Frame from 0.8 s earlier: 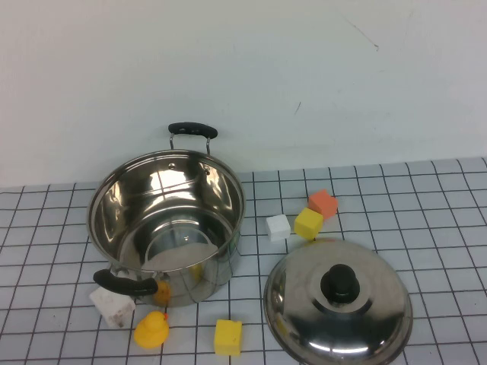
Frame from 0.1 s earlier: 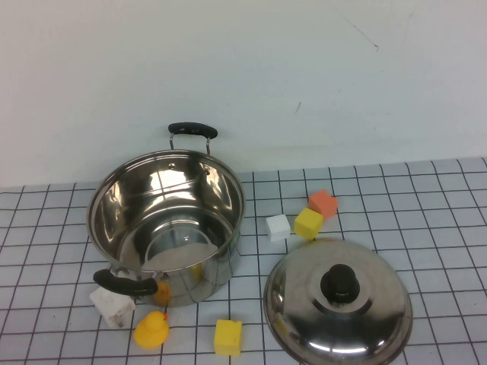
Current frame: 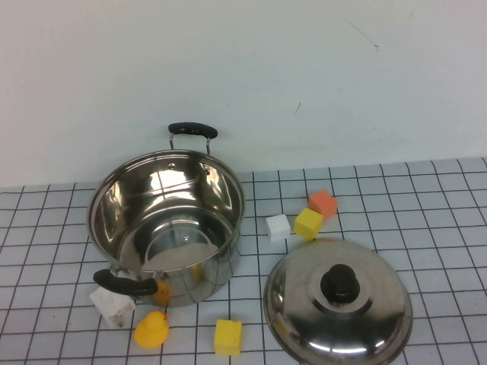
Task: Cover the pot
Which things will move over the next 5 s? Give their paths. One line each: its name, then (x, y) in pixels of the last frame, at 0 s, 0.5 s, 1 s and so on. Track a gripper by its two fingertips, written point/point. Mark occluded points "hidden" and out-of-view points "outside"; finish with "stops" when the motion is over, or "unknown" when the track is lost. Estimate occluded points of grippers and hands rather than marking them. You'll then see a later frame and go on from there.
steel pot lid with black knob: (339, 303) (339, 303) (339, 303) (339, 303) (339, 303) (339, 303) (339, 302) (342, 223) (217, 160) (198, 178) (178, 195)
robot's right gripper: outside outside outside outside (351, 255)/(382, 234) (325, 283)/(352, 261) (325, 278)/(342, 267) (332, 194)/(351, 178) (193, 123)/(214, 109) (148, 160)/(168, 148) (150, 166)/(170, 156)

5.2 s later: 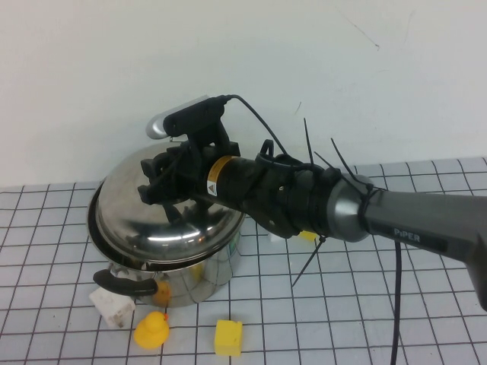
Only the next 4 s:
robot's right gripper: (148, 166)/(169, 156) (140, 170)/(161, 159) (143, 175)/(164, 164) (159, 118)/(172, 111) (326, 171)/(326, 171) (485, 253)/(485, 253) outside outside outside

